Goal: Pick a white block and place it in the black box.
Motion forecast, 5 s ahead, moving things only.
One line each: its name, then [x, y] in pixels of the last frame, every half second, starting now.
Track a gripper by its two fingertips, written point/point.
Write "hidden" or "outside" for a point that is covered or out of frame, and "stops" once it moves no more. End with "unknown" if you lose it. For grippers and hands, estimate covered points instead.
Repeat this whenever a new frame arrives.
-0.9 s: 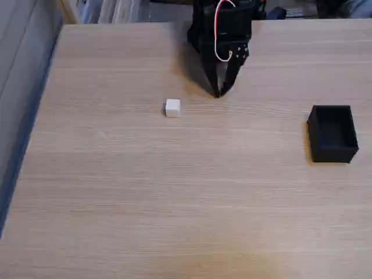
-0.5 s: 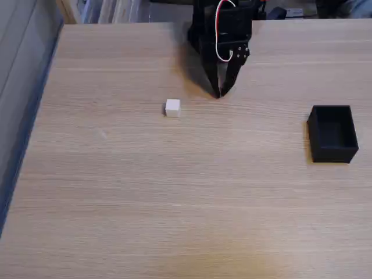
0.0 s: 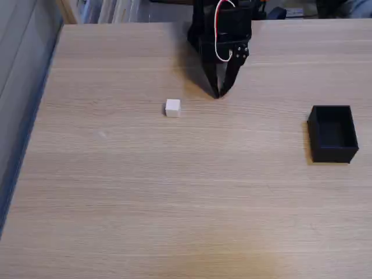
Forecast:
white block: [173, 108] [173, 108] [173, 108] [173, 108] [173, 108] [173, 108] [173, 108] [173, 108] [171, 107] [170, 107] [183, 105]
gripper: [220, 97]/[220, 97] [220, 97]/[220, 97] [219, 97]/[219, 97] [216, 97]/[216, 97] [216, 86]/[216, 86] [194, 86]/[211, 87] [181, 88]/[203, 90] [169, 98]/[191, 100] [165, 105]/[187, 108] [164, 112]/[185, 115] [168, 108]/[178, 109]

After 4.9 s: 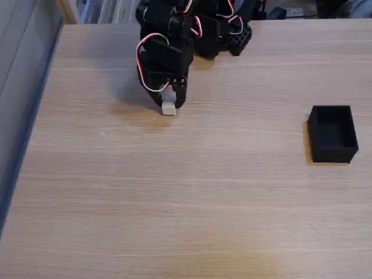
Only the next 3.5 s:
white block: [169, 106] [236, 99] [285, 98] [306, 105] [328, 113] [331, 123] [330, 133] [329, 143]
gripper: [166, 110]/[174, 111] [221, 107]/[231, 105] [299, 99]/[307, 94] [337, 113]/[344, 107] [331, 123]/[339, 117] [326, 112]/[349, 99] [262, 101]/[262, 101] [224, 99]/[224, 99]

